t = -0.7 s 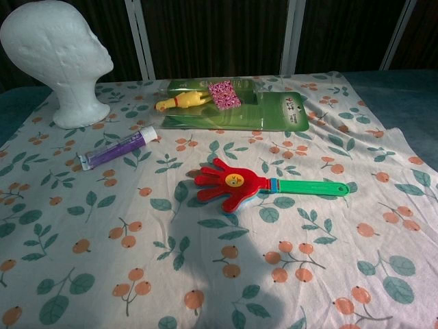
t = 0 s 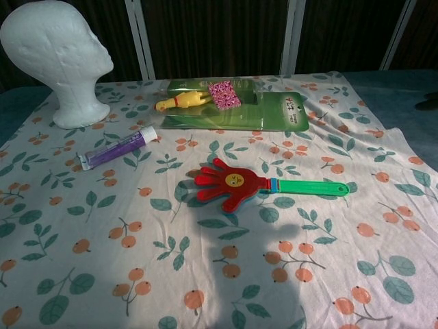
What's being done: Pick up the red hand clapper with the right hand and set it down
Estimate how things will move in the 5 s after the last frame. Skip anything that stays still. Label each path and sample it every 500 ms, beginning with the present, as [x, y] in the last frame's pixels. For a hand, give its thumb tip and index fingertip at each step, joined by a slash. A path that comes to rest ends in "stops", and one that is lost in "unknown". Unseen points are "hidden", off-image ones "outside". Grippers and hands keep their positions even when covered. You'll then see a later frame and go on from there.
red hand clapper with green handle: [264, 186] [264, 186] [264, 186] [264, 186] [264, 186] [264, 186] [263, 184] [260, 178] [258, 171] [249, 135] [235, 81]
right robot hand: [416, 106]/[425, 96] [352, 160]/[348, 140] [318, 180]/[313, 160] [292, 191]/[288, 174] [286, 193]/[284, 178] [284, 194]/[284, 181] [284, 194]/[285, 181] [281, 185]/[282, 173] [277, 177]/[278, 165] [269, 148]/[272, 137] [260, 104]/[262, 93]

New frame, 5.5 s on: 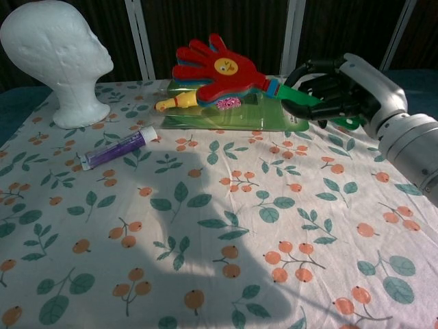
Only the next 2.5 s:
red hand clapper with green handle: [258, 81] [270, 132] [289, 40] [262, 122] [268, 159] [271, 171]
right robot hand: [282, 101]/[283, 87] [287, 143]/[287, 131] [303, 62]/[303, 49] [282, 133]/[283, 121] [289, 165]/[289, 152] [305, 179]/[297, 132]

